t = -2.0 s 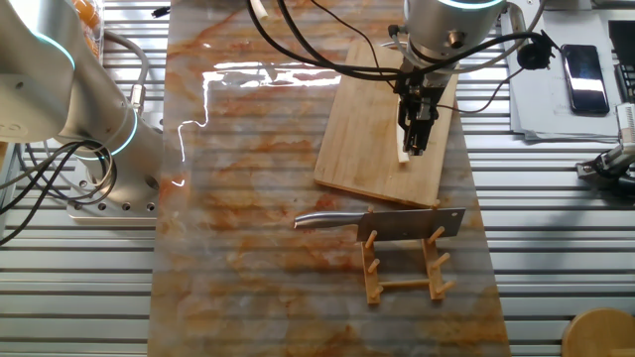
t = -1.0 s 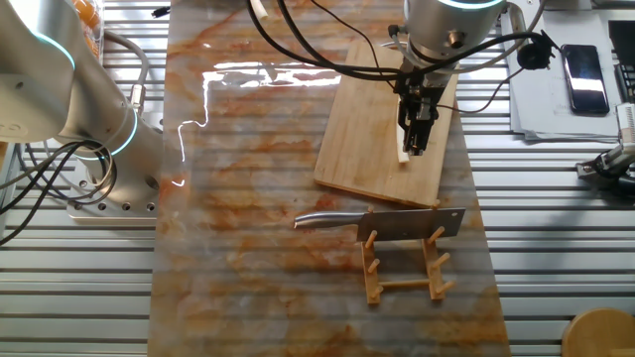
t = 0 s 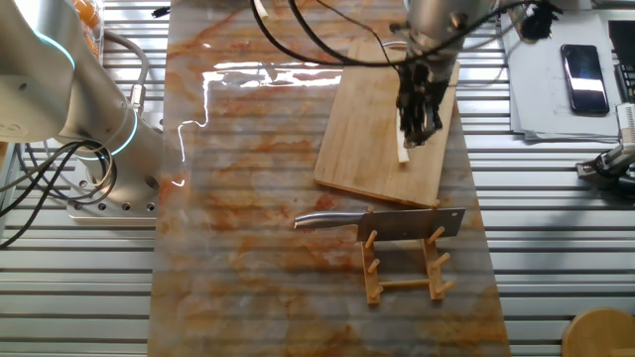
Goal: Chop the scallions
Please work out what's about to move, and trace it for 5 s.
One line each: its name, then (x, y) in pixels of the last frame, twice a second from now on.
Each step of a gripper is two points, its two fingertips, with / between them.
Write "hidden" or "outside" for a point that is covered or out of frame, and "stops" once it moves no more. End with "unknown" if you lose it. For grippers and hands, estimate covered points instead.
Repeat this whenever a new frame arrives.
gripper: (405, 128)/(410, 148) (416, 165)/(417, 166) (420, 178)/(420, 178) (420, 187)/(420, 187) (425, 185)/(425, 185) (427, 188)/(427, 188) (418, 205)/(419, 207) stops

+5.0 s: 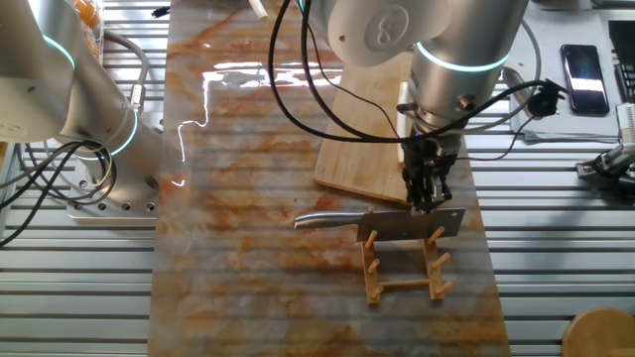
gripper: (414, 205)/(415, 208) (391, 207)/(395, 216) (391, 204)/(394, 214) (389, 206)/(391, 215) (391, 210)/(393, 219) (389, 213)/(391, 221) (388, 220)/(388, 221) (387, 217)/(390, 226) stops

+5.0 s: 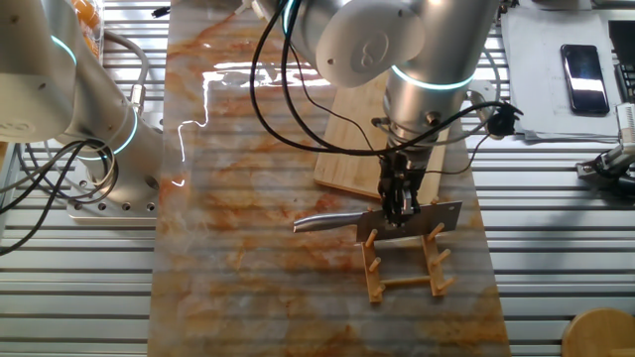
gripper: (388, 217)/(390, 226) (388, 213)/(391, 222) (390, 220)/(393, 228) (389, 226)/(391, 234) (387, 228)/(389, 237) (388, 231)/(390, 240) (387, 228)/(390, 236) (389, 224)/(392, 233) (389, 227)/(391, 235) (388, 232)/(390, 237) (390, 235)/(390, 235)

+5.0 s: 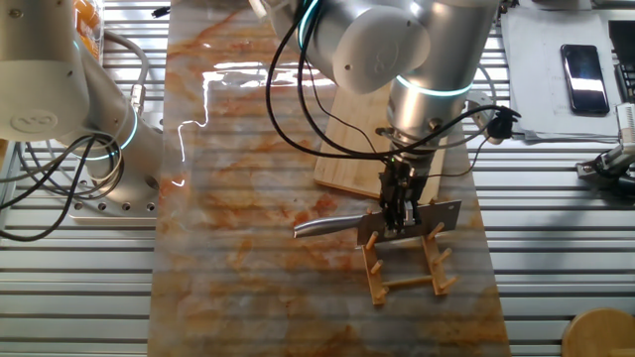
steel cleaver: (387, 224) (387, 224) (387, 224) (386, 219) (384, 213) (382, 200) (396, 165) (413, 141) (427, 124) (424, 125) (421, 125)
gripper: (390, 235)/(390, 235) (390, 232)/(393, 240) (393, 235)/(393, 236) (394, 236)/(395, 236) (388, 229)/(388, 230) (389, 206)/(389, 207) (402, 173)/(402, 174) (418, 148)/(418, 149) (425, 134)/(425, 135) (430, 135)/(430, 135) (425, 135)/(425, 136)

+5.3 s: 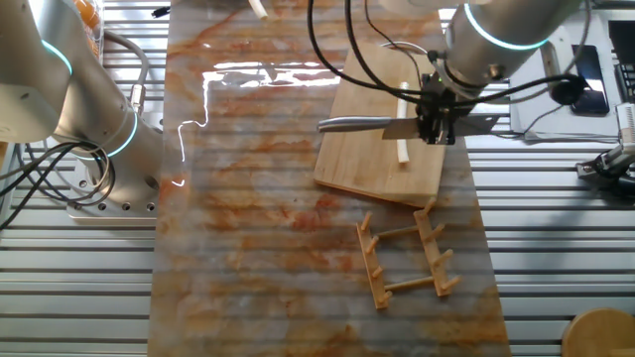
steel cleaver: (419, 126) (418, 130) (417, 134) (416, 136) (413, 133) (413, 134) (412, 135) (412, 135) (410, 135) (407, 136) (403, 138)
gripper: (419, 135)/(419, 135) (420, 141)/(420, 142) (416, 143)/(416, 144) (416, 144)/(416, 144) (414, 142)/(414, 143) (413, 143)/(413, 144) (413, 143)/(413, 143) (413, 143)/(413, 144) (411, 144)/(411, 145) (409, 144)/(409, 144) (403, 146)/(404, 147)

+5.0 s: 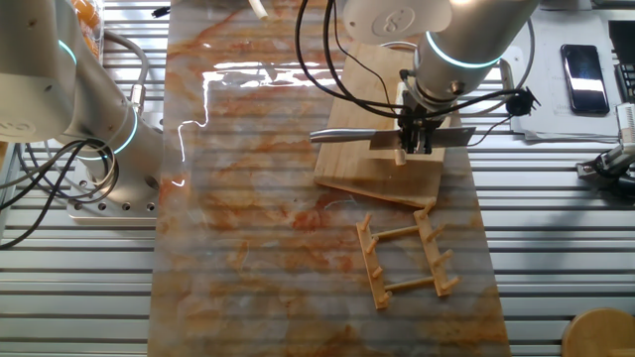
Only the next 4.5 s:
gripper: (403, 146)/(404, 147) (403, 148)/(403, 148) (404, 149)/(404, 149) (405, 149)/(405, 149) (405, 149)/(405, 149) (405, 149)/(405, 149) (404, 149)/(405, 149) (402, 151)/(402, 151) (402, 155)/(402, 155) (412, 160)/(412, 161)

